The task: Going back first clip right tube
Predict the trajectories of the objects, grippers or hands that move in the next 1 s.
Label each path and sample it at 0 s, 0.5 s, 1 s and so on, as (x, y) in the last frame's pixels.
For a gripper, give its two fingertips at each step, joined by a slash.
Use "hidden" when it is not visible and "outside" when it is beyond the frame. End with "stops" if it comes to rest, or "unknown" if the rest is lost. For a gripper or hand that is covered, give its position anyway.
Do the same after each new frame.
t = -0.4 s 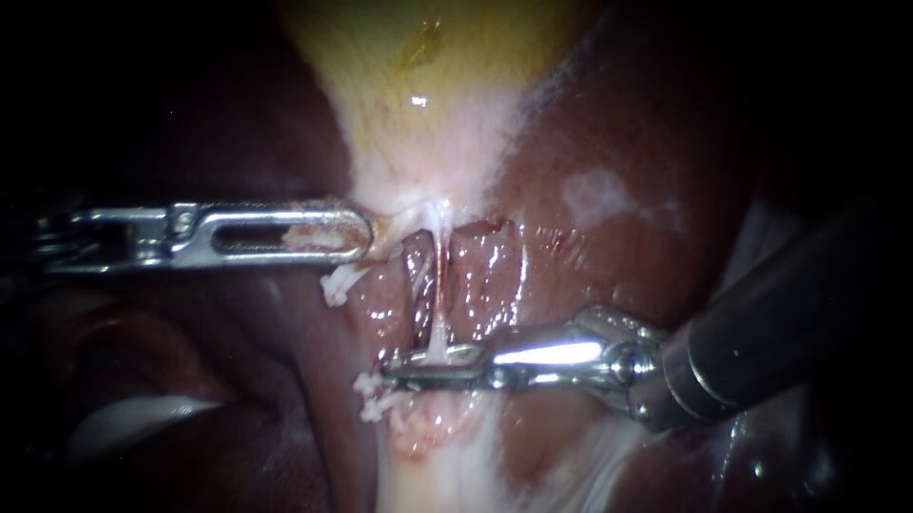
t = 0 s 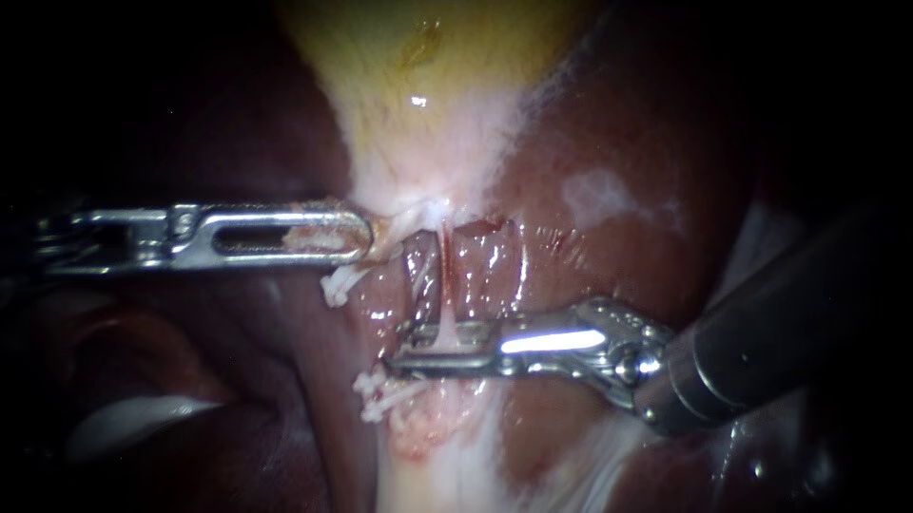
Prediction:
right gripper: (409, 333)/(388, 366) (422, 304)/(404, 370) (492, 262)/(486, 342)

